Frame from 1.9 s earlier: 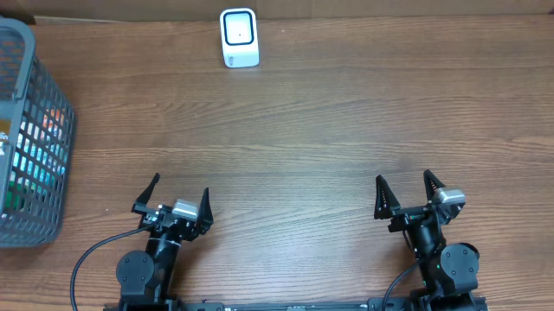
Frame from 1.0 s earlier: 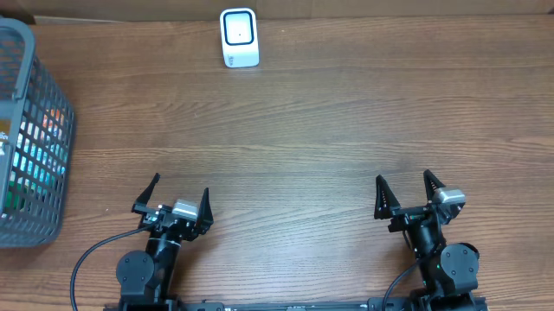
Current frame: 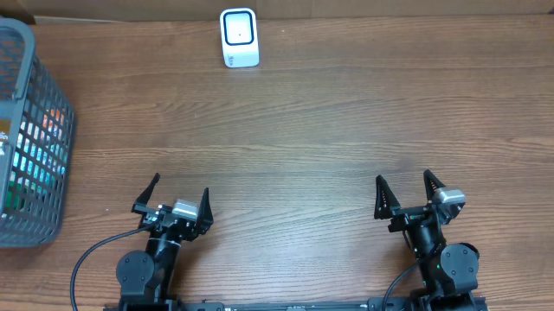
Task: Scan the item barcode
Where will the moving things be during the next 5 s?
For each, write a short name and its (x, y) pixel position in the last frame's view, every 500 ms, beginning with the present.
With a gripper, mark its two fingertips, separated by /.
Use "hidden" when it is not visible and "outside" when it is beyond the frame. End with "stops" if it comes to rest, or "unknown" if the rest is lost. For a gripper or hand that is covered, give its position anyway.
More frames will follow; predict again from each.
robot's left gripper: (158, 175)/(204, 189) (158, 175)/(204, 189) (158, 175)/(204, 189) (157, 176)/(205, 186) (153, 148)/(203, 161) (150, 109)/(200, 118) (155, 96)/(203, 100) (10, 77)/(69, 51) outside outside outside

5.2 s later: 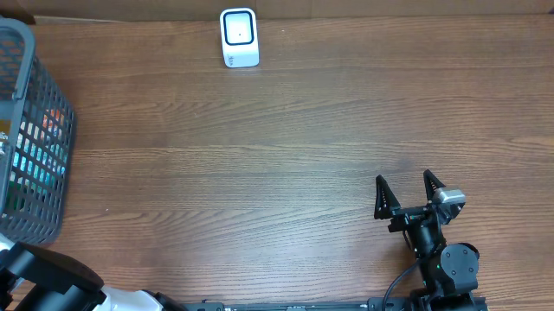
green-lidded jar: (12, 199) (12, 199) (12, 199) (12, 199) (18, 186) (48, 122) (78, 59) (197, 93) (295, 123) (306, 136) (310, 141)
robot's left gripper: outside outside/(8, 176) outside/(17, 179) (4, 210)/(21, 188) outside outside (63, 60)/(90, 44) (208, 79)/(235, 77) (296, 117)/(319, 120) (303, 130)/(326, 135) (299, 132)/(325, 136)

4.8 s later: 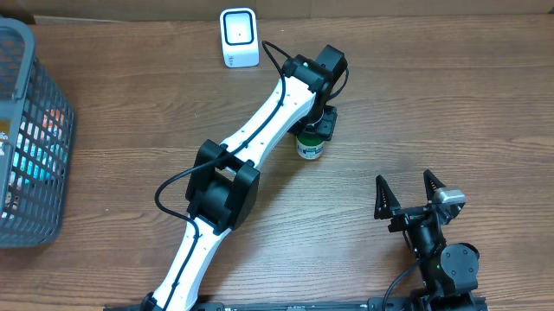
robot's left gripper: (301, 131)/(324, 136) (295, 131)/(329, 137) (276, 100)/(315, 102) (83, 58)/(126, 34) outside outside (7, 195)/(27, 159) (26, 174)/(49, 141) (43, 173)/(44, 172) (20, 157)/(21, 155) outside

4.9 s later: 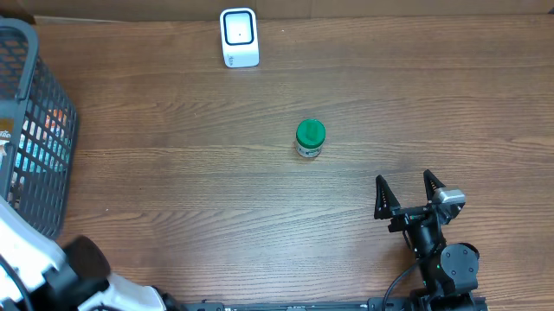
small teal tissue pack: hidden (147, 100) (213, 132) (255, 150) (254, 150) (248, 149) stops
robot's left gripper: outside (151, 86)/(153, 85) (236, 133)/(238, 133) (248, 139)/(268, 140) (239, 122)/(264, 121) (143, 67)/(176, 59) outside outside outside/(11, 129) (12, 178)/(33, 144) (28, 176)/(45, 148)

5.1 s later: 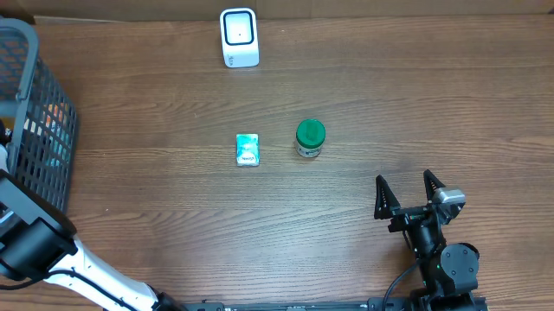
crinkled teal pouch: (40, 154) (41, 158) (15, 121) (64, 78) (173, 119) (217, 152) (215, 159) stops
robot's left gripper: (33, 172)/(45, 149) (40, 165)/(40, 164) outside (47, 80)/(48, 80) (198, 126)/(198, 126) (204, 163)/(215, 152) (188, 144)/(206, 132) (51, 84)/(85, 66) outside outside/(23, 105) (30, 122)/(54, 111)

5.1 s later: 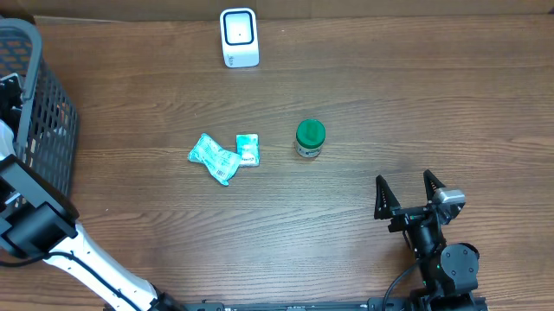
small orange tissue pack: (55, 117) (55, 117) (17, 82) (93, 69) (235, 120) (285, 141) (283, 149) stops
robot's left gripper: (35, 121)/(58, 111) (51, 117)/(53, 116) (19, 93)/(19, 93) (65, 52)/(65, 52) (243, 120)/(243, 120) (279, 133)/(280, 133) (266, 135)/(288, 127) (239, 102)/(259, 96) (65, 93)/(88, 73) outside outside/(2, 130)

